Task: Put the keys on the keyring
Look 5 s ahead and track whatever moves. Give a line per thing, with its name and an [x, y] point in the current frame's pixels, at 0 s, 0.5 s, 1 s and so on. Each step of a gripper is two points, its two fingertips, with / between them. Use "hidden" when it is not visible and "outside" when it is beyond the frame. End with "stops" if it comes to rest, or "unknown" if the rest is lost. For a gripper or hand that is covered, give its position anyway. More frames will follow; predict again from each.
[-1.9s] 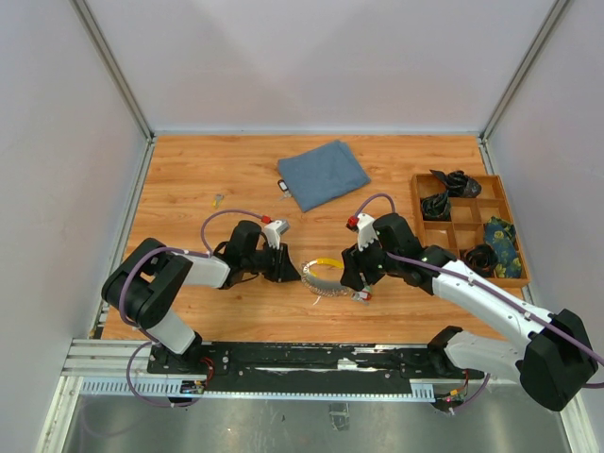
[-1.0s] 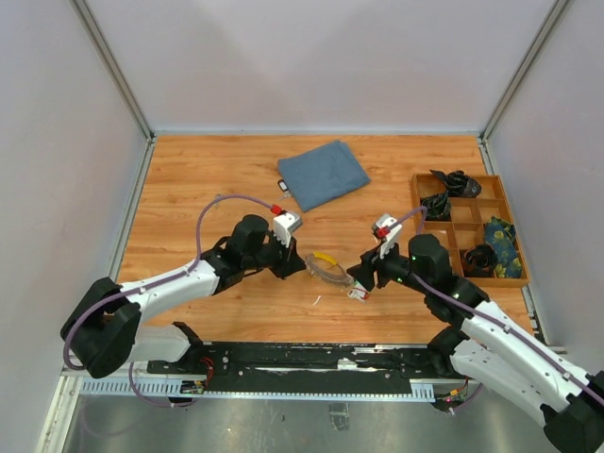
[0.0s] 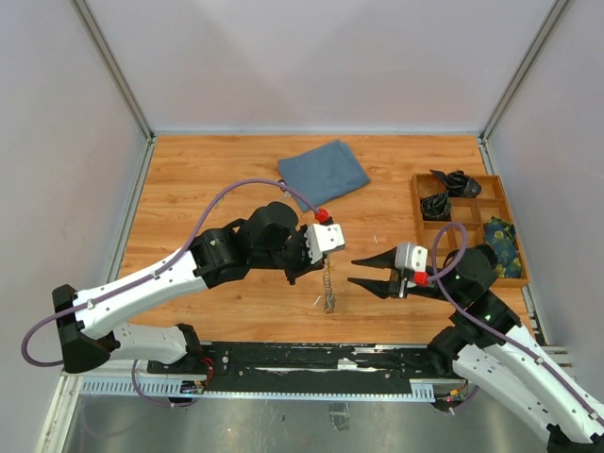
large metal keyring with yellow grip and keys: [328, 285] [336, 291] [338, 293] [336, 293] [337, 292] [340, 295] [344, 280] [355, 272] [359, 275] stops
robot's left gripper: [324, 266]/[324, 266] [333, 276]/[333, 276] [333, 281]/[333, 281] [333, 279]/[333, 279] [334, 276]/[334, 276] [337, 278]/[337, 278] [337, 276]/[337, 281] [326, 269]/[328, 283] [327, 264]/[331, 279] [338, 289]/[339, 293] [349, 290]/[349, 296]
robot's right gripper: [348, 277]/[350, 263] [342, 284]/[342, 268] [344, 289]/[344, 270] [357, 279]/[365, 256] [345, 275]/[356, 252] [334, 272]/[342, 254] [339, 255]/[341, 250] [351, 236]/[353, 230] [354, 246]/[357, 240] stops

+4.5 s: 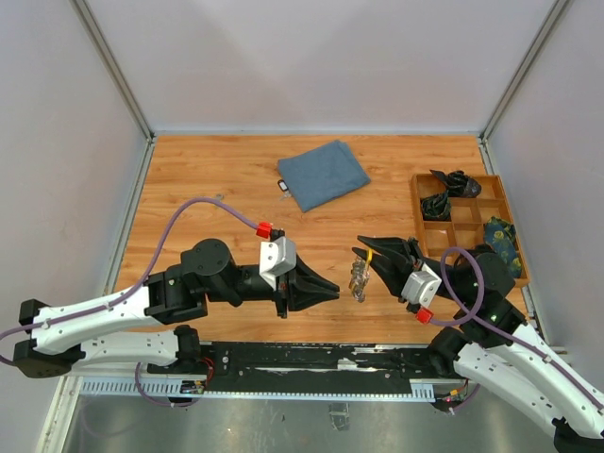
large metal keyring with yellow grip and keys: [360, 277] [362, 279] [363, 280] [363, 282] [364, 284] [362, 287] [362, 287] [360, 284] [341, 287] [331, 290] [331, 292]
robot's left gripper: [339, 290]/[340, 294] [349, 290]/[349, 296] [357, 291]/[357, 297] [359, 292]/[360, 298] [360, 289]/[360, 302] [360, 289]/[361, 302] [361, 296]/[361, 296] [356, 291]/[356, 291] [342, 270]/[342, 270] [339, 269]/[339, 269] [338, 276]/[338, 276]
robot's right gripper: [353, 246]/[355, 239] [354, 249]/[357, 243] [354, 251]/[357, 245] [355, 253]/[357, 246] [354, 254]/[356, 247] [352, 257]/[354, 251] [352, 258]/[354, 251] [353, 257]/[355, 251] [357, 266]/[361, 248] [358, 273]/[361, 251] [349, 279]/[350, 263]

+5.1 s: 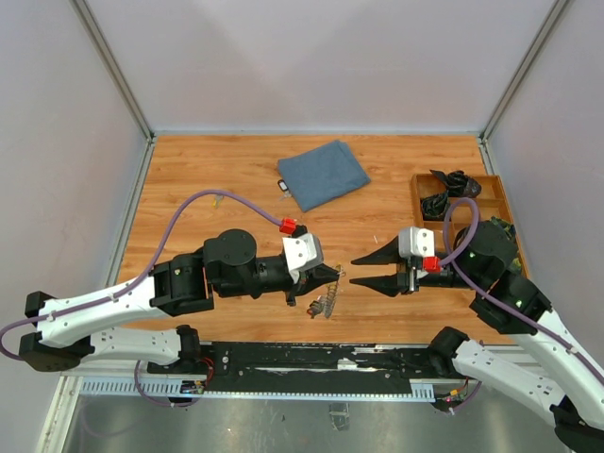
large metal keyring with yellow grip and keys: [329, 293] [339, 293] [345, 291] [333, 294] [331, 293] [342, 287] [346, 284] [346, 283] [350, 261] [343, 275] [345, 282]
robot's left gripper: [339, 276]/[339, 276] [340, 277]/[340, 277] [341, 279]/[341, 279] [340, 281]/[340, 281] [333, 269]/[335, 279] [331, 269]/[332, 280] [334, 264]/[336, 274] [329, 250]/[332, 261] [334, 252]/[336, 258] [328, 246]/[330, 255] [339, 248]/[341, 258]
robot's right gripper: [349, 279]/[349, 264] [344, 281]/[344, 272] [342, 283]/[341, 276] [339, 281]/[339, 280] [341, 283]/[341, 282] [345, 274]/[345, 274] [350, 271]/[350, 271] [357, 266]/[357, 265] [352, 247]/[352, 246] [350, 253]/[350, 252] [349, 256]/[349, 256]

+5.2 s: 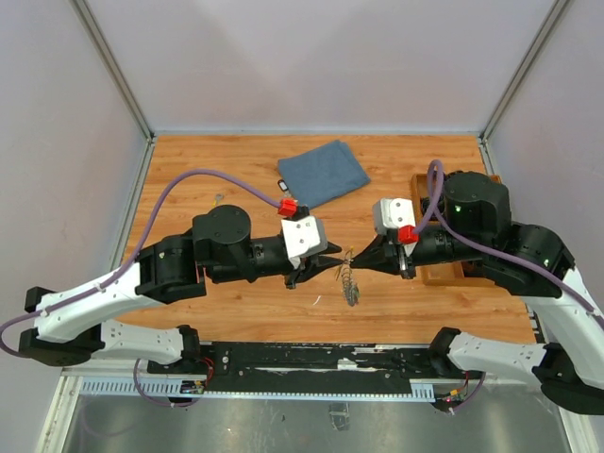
large metal keyring with yellow grip and keys: [348, 279] [349, 281] [349, 283] [349, 285] [332, 283] [324, 289] [328, 283] [324, 290] [329, 288] stops
robot's left gripper: [341, 251]/[343, 260] [342, 256]/[345, 266] [351, 262]/[352, 271] [351, 268]/[351, 268] [333, 265]/[333, 265] [326, 267]/[326, 267] [330, 267]/[330, 267] [331, 268]/[331, 268] [332, 269]/[332, 269] [333, 270]/[333, 270] [327, 256]/[330, 268]
robot's right gripper: [350, 264]/[350, 263] [353, 271]/[353, 271] [353, 271]/[353, 271] [353, 276]/[353, 271] [362, 271]/[363, 258] [341, 261]/[341, 248] [334, 269]/[334, 257] [332, 271]/[331, 262] [334, 272]/[333, 263] [332, 267]/[332, 266] [335, 260]/[335, 259]

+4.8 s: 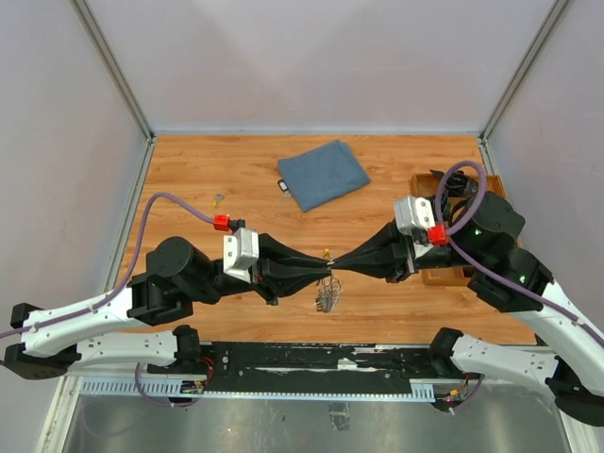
large metal keyring with yellow grip and keys: [327, 285] [339, 282] [350, 293] [347, 293] [343, 287] [336, 292] stops
robot's left gripper: [330, 264]/[331, 270] [336, 256]/[339, 267] [343, 265]/[347, 277] [347, 269]/[349, 276] [346, 275]/[346, 275] [334, 280]/[334, 280] [336, 281]/[336, 281] [336, 281]/[336, 281] [336, 281]/[336, 281] [335, 280]/[335, 281] [335, 269]/[336, 277]
robot's right gripper: [332, 263]/[332, 262] [343, 269]/[343, 269] [351, 275]/[351, 274] [350, 273]/[350, 273] [350, 276]/[350, 266] [348, 278]/[348, 264] [338, 278]/[337, 265] [336, 280]/[336, 268] [336, 278]/[336, 271] [334, 276]/[334, 276] [343, 275]/[343, 274]

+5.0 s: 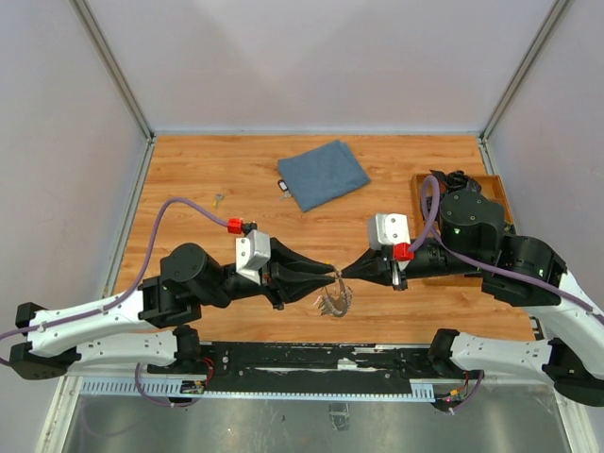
robot's left gripper: [334, 270]/[335, 277] [340, 270]/[342, 282] [345, 276]/[346, 283] [347, 279]/[347, 281] [346, 278]/[346, 278] [342, 285]/[342, 285] [342, 288]/[342, 288] [341, 289]/[341, 289] [341, 289]/[341, 289] [341, 291]/[341, 291] [332, 273]/[334, 285]
robot's right gripper: [342, 274]/[342, 274] [348, 277]/[348, 277] [349, 276]/[349, 276] [349, 277]/[348, 277] [350, 280]/[349, 272] [350, 287]/[350, 270] [342, 293]/[341, 283] [344, 295]/[342, 282] [344, 292]/[343, 284] [343, 291]/[343, 291] [347, 283]/[347, 283]

